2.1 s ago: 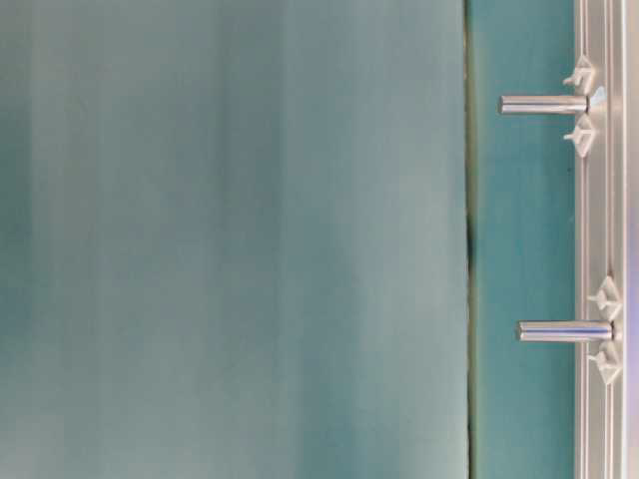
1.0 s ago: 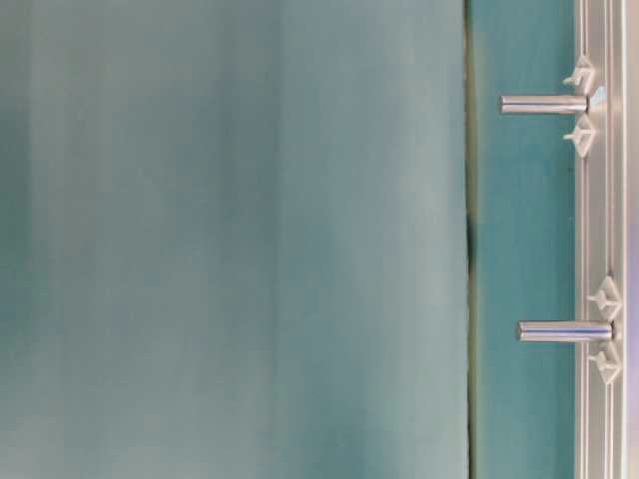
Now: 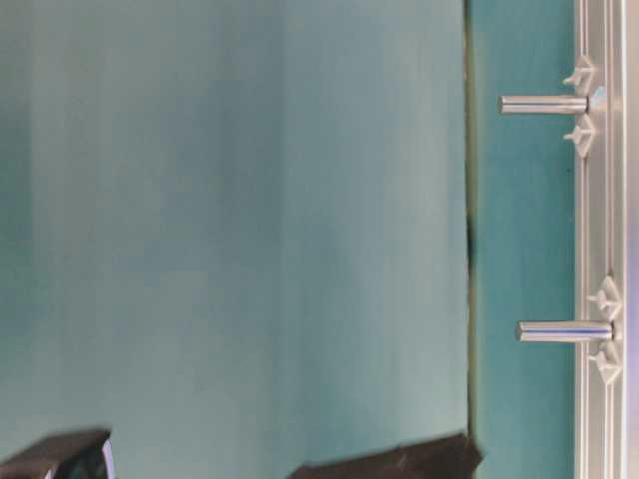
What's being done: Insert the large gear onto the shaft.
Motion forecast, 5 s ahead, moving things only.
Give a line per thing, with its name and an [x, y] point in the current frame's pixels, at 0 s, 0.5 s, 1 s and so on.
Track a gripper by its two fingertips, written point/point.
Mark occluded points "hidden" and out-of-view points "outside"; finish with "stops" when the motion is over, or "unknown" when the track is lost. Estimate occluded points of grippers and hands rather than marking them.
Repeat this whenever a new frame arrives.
black robot gripper: [479, 457]/[475, 449] [573, 389]/[570, 381] [637, 396]/[637, 389] outside outside outside outside outside outside outside outside

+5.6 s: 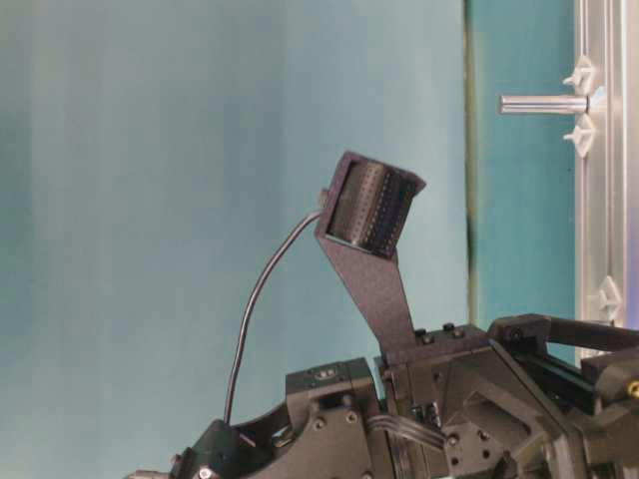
large blue gear: hidden hidden hidden hidden hidden hidden [527, 271] [420, 187] [392, 143] [423, 121] [457, 111]
black robot gripper: outside outside outside outside outside outside [513, 279]/[478, 269] [403, 195]/[380, 189] [379, 152]/[357, 150] [412, 130]/[386, 128] [448, 116]/[419, 115]

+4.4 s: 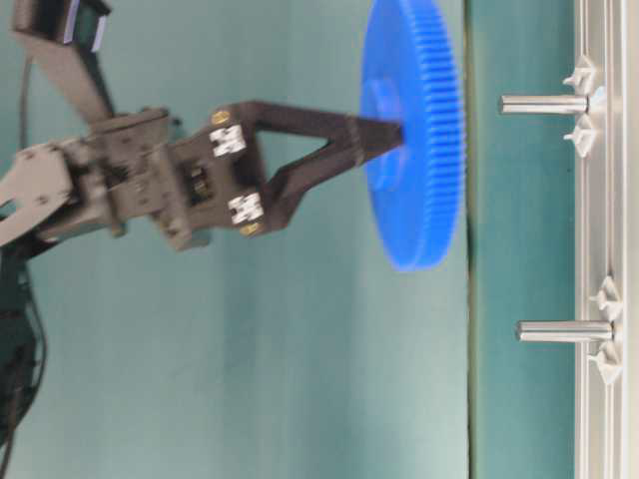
large blue gear: [414, 124] [448, 114] [472, 104] [489, 95] [506, 86] [511, 87] [506, 97] stops
black robot gripper: [402, 134]/[377, 132] [438, 119]/[410, 119] [465, 107]/[434, 108] [482, 96]/[449, 98] [500, 86]/[465, 89] [506, 88]/[471, 91] [502, 101]/[467, 103] stops

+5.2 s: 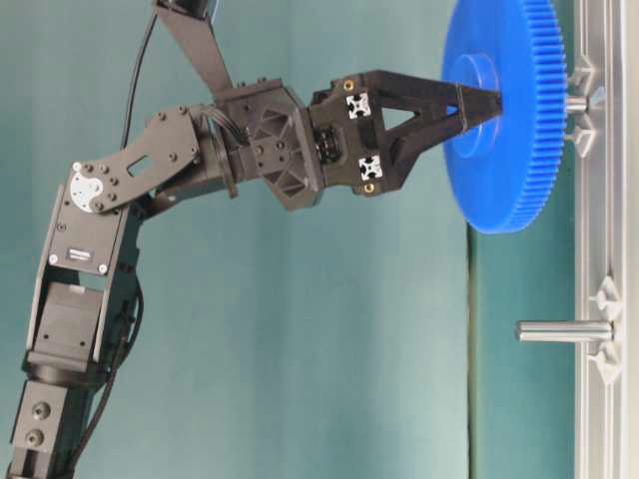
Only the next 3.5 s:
large blue gear: [505, 100] [555, 101] [570, 102] stops
black robot gripper: [501, 103]/[465, 104] [474, 95]/[442, 98] [455, 94]/[425, 98] [440, 97]/[411, 100] [417, 94]/[390, 97] [394, 90]/[370, 95] [376, 88]/[354, 93] [377, 92]/[355, 96]

